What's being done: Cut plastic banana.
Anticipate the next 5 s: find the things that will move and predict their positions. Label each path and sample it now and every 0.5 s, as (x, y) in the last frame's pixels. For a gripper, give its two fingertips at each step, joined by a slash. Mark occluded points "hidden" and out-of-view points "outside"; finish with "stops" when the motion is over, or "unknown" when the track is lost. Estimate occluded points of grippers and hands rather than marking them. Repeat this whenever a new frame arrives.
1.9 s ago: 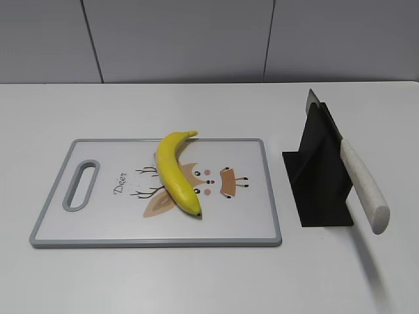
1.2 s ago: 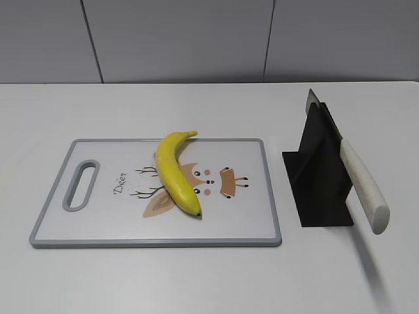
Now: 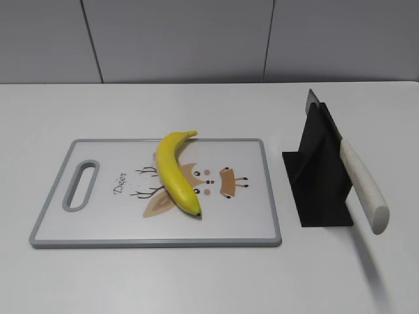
white-handled kitchen knife: (348, 160) (348, 160) (348, 160) (348, 160) (348, 160) (348, 160) (348, 160) (348, 160) (349, 160) (351, 158) (358, 149)
robot's right gripper: outside outside outside outside (388, 184)/outside (355, 194)/(403, 191) (345, 193)/(390, 191) (342, 196)/(383, 194) (341, 209)/(380, 207) (355, 213)/(370, 213) (360, 201)/(376, 201)

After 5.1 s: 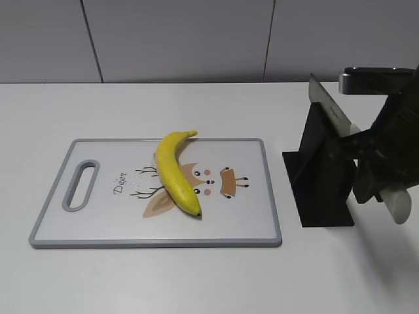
white-handled kitchen knife: (359, 148) (374, 114) (349, 80) (313, 106) (300, 95) (281, 95) (244, 99) (226, 115) (214, 112) (207, 111) (205, 115)
robot's left gripper: outside outside outside outside outside outside outside (124, 65)/(120, 104) (147, 94)/(142, 123) (145, 107)/(141, 126) (144, 116)/(143, 117)
robot's right gripper: (362, 198)/(377, 198) (383, 180)/(399, 179) (386, 141)/(400, 136) (367, 160)/(374, 152) (359, 144)/(364, 135) (344, 140)/(347, 130) (310, 129)/(310, 120) (289, 131)/(286, 123) (271, 131)/(269, 123) (266, 130)/(264, 122) (266, 129)/(263, 121)

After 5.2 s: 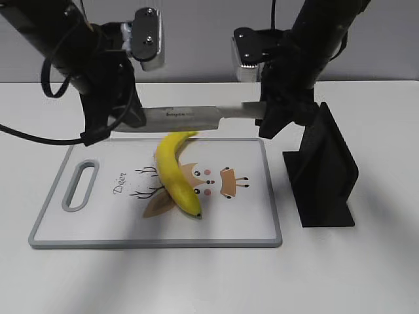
white-handled kitchen knife: (205, 117) (201, 151) (201, 154) (202, 141) (207, 123) (216, 97) (241, 46) (294, 5) (340, 4) (370, 31) (382, 98)
robot's left gripper: (144, 122)/(144, 123) (154, 162)/(154, 162) (157, 170)/(157, 170) (155, 156)/(155, 158) (155, 105)/(156, 136) (131, 51)/(142, 87) (72, 11)/(97, 47) outside/(15, 50) outside outside outside
robot's right gripper: (264, 135)/(262, 127) (260, 169)/(258, 162) (261, 177)/(259, 170) (262, 159)/(260, 151) (267, 143)/(265, 135) (278, 121)/(277, 113) (285, 91)/(290, 85) (313, 44)/(324, 40) (348, 34)/(363, 33) (378, 71)/(395, 71) (397, 151)/(415, 151)

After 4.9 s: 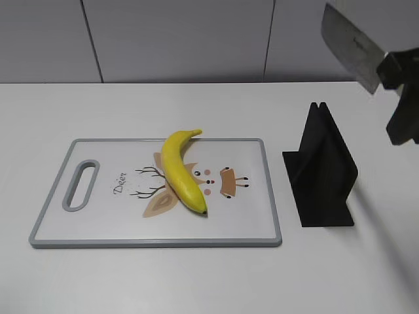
white-handled kitchen knife: (385, 82) (378, 116) (376, 118) (367, 128) (363, 130) (361, 136) (358, 144) (353, 151) (349, 156) (348, 160) (348, 160)
robot's right gripper: (398, 130)/(416, 131) (385, 166)/(403, 167) (379, 163)/(396, 165) (368, 172)/(385, 174) (364, 172)/(380, 173) (363, 174)/(379, 175) (359, 181)/(375, 182) (352, 193)/(367, 194) (344, 194)/(371, 196) (335, 182)/(384, 183) (390, 138)/outside

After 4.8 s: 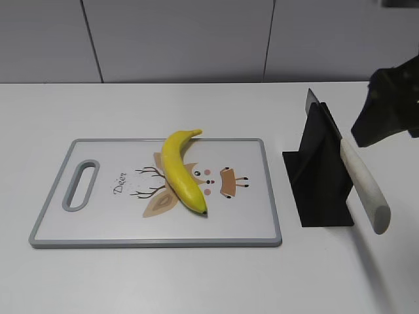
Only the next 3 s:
robot's right gripper: (362, 138)/(412, 132) outside outside outside stops

